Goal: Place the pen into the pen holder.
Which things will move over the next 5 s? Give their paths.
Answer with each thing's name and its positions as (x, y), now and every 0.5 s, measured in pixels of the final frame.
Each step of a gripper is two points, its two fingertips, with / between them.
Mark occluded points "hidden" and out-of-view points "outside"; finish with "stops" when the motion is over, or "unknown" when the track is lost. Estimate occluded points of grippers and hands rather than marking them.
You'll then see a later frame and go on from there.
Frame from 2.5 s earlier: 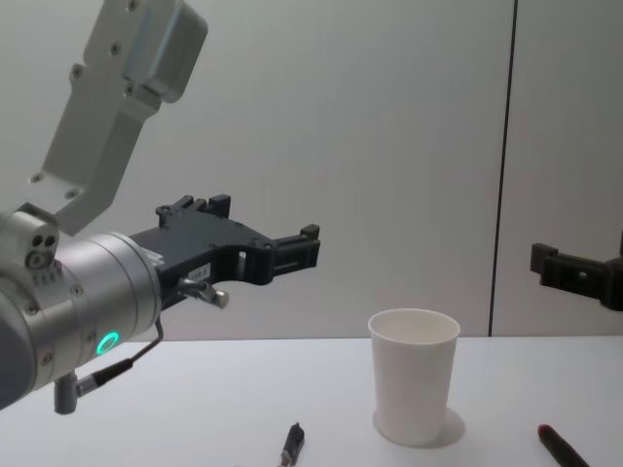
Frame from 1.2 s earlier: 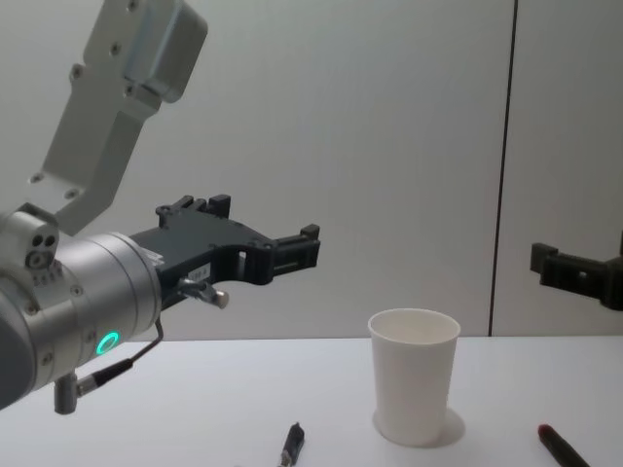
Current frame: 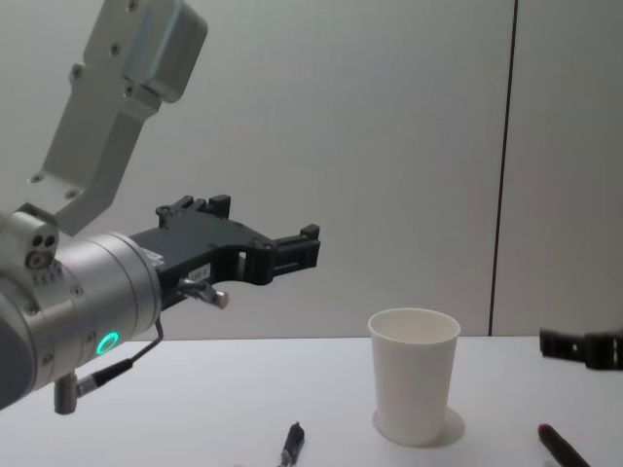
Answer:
black marker with red ends: (572, 463) (572, 463) (572, 463) (572, 463) (572, 463) (579, 462) (582, 428) (582, 358) (570, 270) (522, 186) (444, 181)
right gripper: (547, 341)/(621, 336) (555, 400)/(621, 396) (564, 438)/(621, 434) (571, 452)/(620, 450) (578, 465)/(617, 465) (583, 464)/(602, 462) (577, 430)/(596, 424) (576, 354)/(596, 349) (563, 266)/(582, 260) (516, 184)/(535, 178) (439, 181)/(458, 175)

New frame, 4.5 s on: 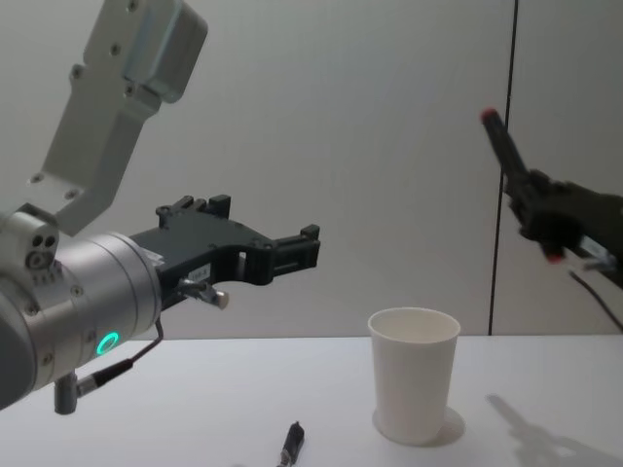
black marker with red ends: (522, 186) (444, 181) (399, 201) (386, 223) (393, 237) (393, 284) (389, 346) (394, 347) stops
right gripper: (516, 184)/(535, 178) (439, 181)/(458, 175) (393, 201)/(412, 194) (382, 223)/(399, 216) (388, 237)/(406, 230) (385, 245)/(413, 235) (368, 248)/(418, 233) (358, 241)/(423, 223) (366, 208)/(431, 196) (386, 178)/(453, 172) (428, 164)/(500, 163)

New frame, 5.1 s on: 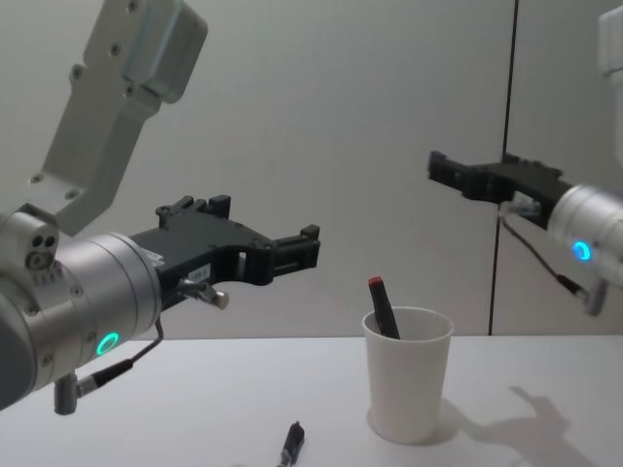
left gripper: (221, 201)/(311, 232) (221, 201)/(311, 232) (221, 201)/(311, 232) (220, 207)/(310, 236) (212, 237)/(299, 260) (201, 289)/(282, 304) (204, 344)/(281, 358) (219, 396)/(291, 410) (233, 440)/(303, 446) (247, 465)/(303, 465) (260, 465)/(287, 465)
right gripper: (436, 161)/(509, 161) (494, 181)/(573, 183) (538, 202)/(620, 204) (561, 219)/(621, 220) (570, 226)/(621, 227) stops

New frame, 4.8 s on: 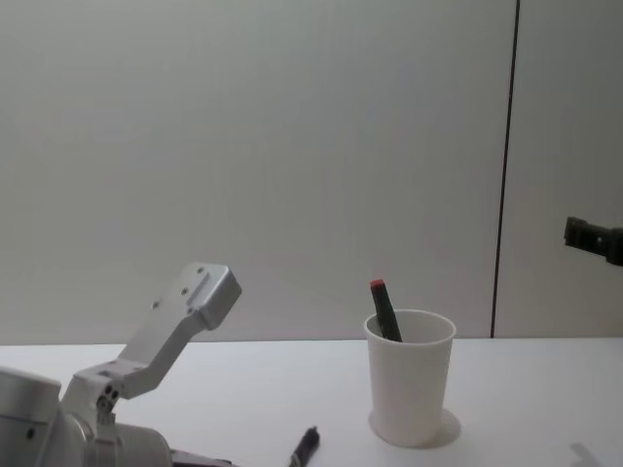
black and clear pen: (295, 464) (301, 465) (300, 465) (302, 454) (287, 417) (233, 333) (225, 249) (257, 177) (305, 121) (351, 87) (371, 74)
left gripper: (256, 465)/(292, 465) (267, 465)/(279, 465) (268, 465)/(279, 465) (276, 458)/(289, 462) (265, 425)/(279, 431) (210, 343)/(226, 348) (199, 264)/(216, 270) (226, 200)/(244, 206) (271, 150)/(289, 160) (315, 117)/(334, 129) (334, 105)/(353, 117)
right gripper: (573, 229)/(621, 230) (573, 229)/(621, 230) (573, 229)/(621, 230) (573, 229)/(621, 230) (573, 229)/(621, 230) (573, 229)/(621, 230) (573, 229)/(621, 230) (573, 229)/(621, 230) (573, 229)/(621, 230) (571, 220)/(621, 222) (558, 180)/(621, 187)

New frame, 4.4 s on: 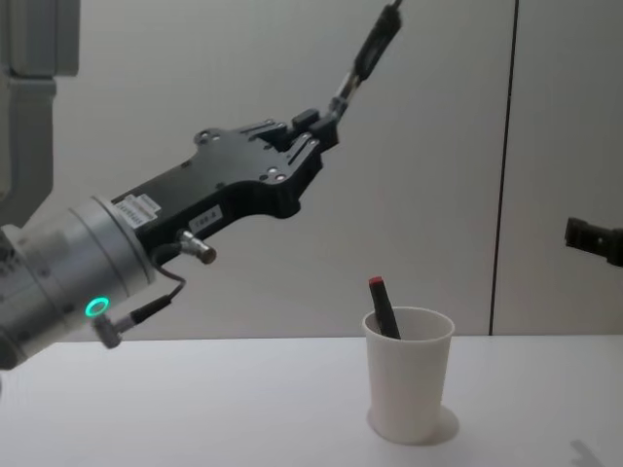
black and clear pen: (348, 90) (367, 77) (387, 64) (407, 52) stops
left gripper: (311, 120)/(330, 131) (330, 108)/(349, 120) (349, 96)/(368, 108) (368, 84)/(386, 96) (368, 83)/(387, 96) (369, 83)/(387, 96) (369, 83)/(387, 95) (369, 83)/(387, 95) (369, 83)/(387, 95) (368, 80)/(391, 98) (360, 74)/(409, 104)
right gripper: (573, 229)/(621, 230) (560, 188)/(621, 194) (547, 147)/(620, 158) (534, 106)/(619, 123) (507, 71)/(581, 88) (481, 35)/(544, 53) (454, 0)/(506, 18) (425, 0)/(459, 10) (418, 0)/(434, 6) (414, 0)/(428, 1) (419, 0)/(434, 2)

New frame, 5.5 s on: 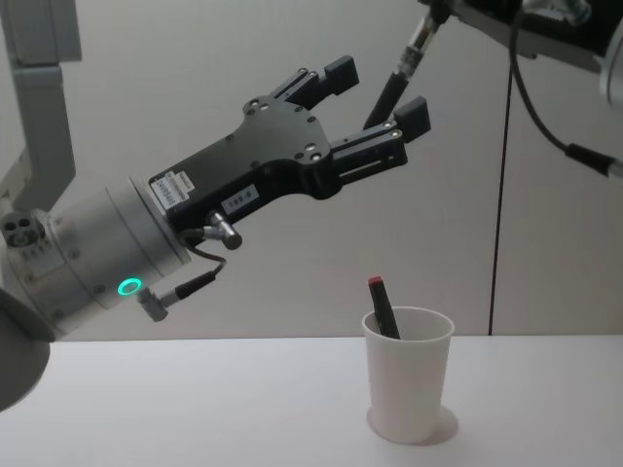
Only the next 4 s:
black and clear pen: (418, 41) (460, 50) (536, 71) (508, 121) (479, 171) (454, 240) (433, 337) (421, 362) (411, 369)
right gripper: (429, 0)/(444, 0) (474, 0)/(490, 0) (534, 17)/(555, 18) (504, 73)/(524, 73) (474, 130)/(493, 129) (446, 172)/(469, 171) (421, 194)/(455, 193) (404, 202)/(459, 201) (389, 205)/(467, 204)

